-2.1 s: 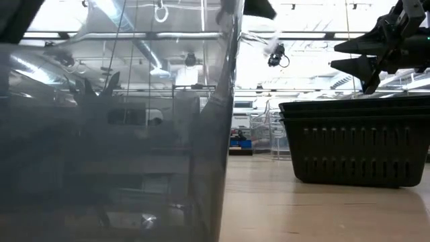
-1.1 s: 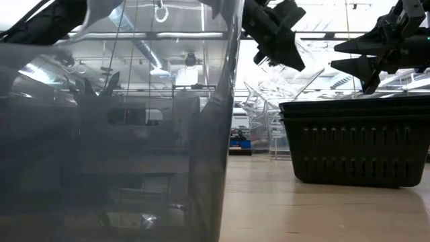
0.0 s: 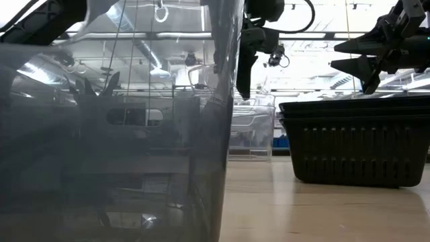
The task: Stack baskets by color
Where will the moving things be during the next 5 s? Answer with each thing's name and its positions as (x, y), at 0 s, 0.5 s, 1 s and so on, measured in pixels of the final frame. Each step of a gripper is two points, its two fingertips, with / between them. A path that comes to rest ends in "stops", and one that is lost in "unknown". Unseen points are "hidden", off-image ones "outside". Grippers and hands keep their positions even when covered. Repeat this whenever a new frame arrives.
gray translucent basket: (111, 131) (111, 131) (111, 131) (111, 131) (111, 131) (110, 130) (104, 122) (99, 114) (89, 104) (66, 85) (42, 66)
robot's left gripper: (247, 96)/(247, 96) (239, 79)/(242, 77) (211, 50)/(210, 42) (210, 29)/(205, 23) (177, 60)/(172, 56) (165, 80)/(162, 70) (145, 111)/(142, 106) (133, 143)/(129, 144) (149, 84)/(149, 84) (105, 40)/(105, 40) (65, 63)/(64, 63)

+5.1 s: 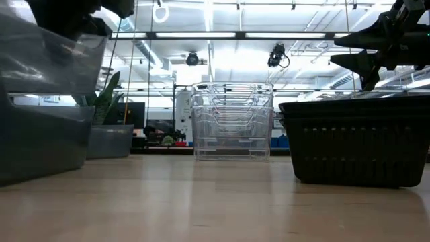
gray translucent basket: (37, 62) (36, 106) (35, 118) stops
gray translucent basket: (94, 142) (94, 142) (94, 142) (94, 142) (94, 142) (87, 137) (78, 124) (81, 91) (91, 51) (68, 44) (46, 37)
robot's left gripper: (60, 66)/(60, 66) (47, 100)/(44, 100) (55, 93)/(40, 89) (49, 100)/(41, 101) (44, 115)/(34, 116) (51, 132)/(41, 136) (47, 133)/(47, 133) (95, 72)/(95, 72) (93, 17)/(93, 17) outside outside

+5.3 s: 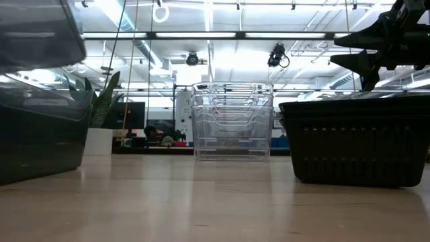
gray translucent basket: (32, 32) (48, 13) (42, 24) (29, 35) (26, 39) (29, 39) (31, 42) (32, 44) (31, 53) (31, 65) (28, 84)
gray translucent basket: (34, 138) (34, 138) (34, 138) (34, 138) (34, 138) (34, 138) (34, 138) (33, 138) (29, 137) (28, 138) (25, 137)

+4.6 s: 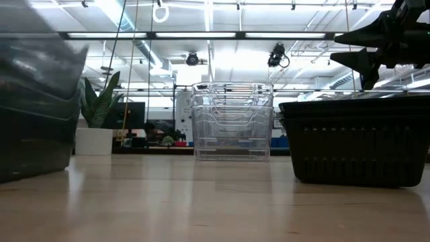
gray translucent basket: (31, 67) (27, 89) (27, 96) stops
robot's left gripper: outside outside outside (127, 6)/(125, 4) (162, 22)/(162, 22) (148, 27)/(148, 27) (128, 29)/(128, 29) (107, 33)/(107, 33) (81, 29)/(79, 28) stops

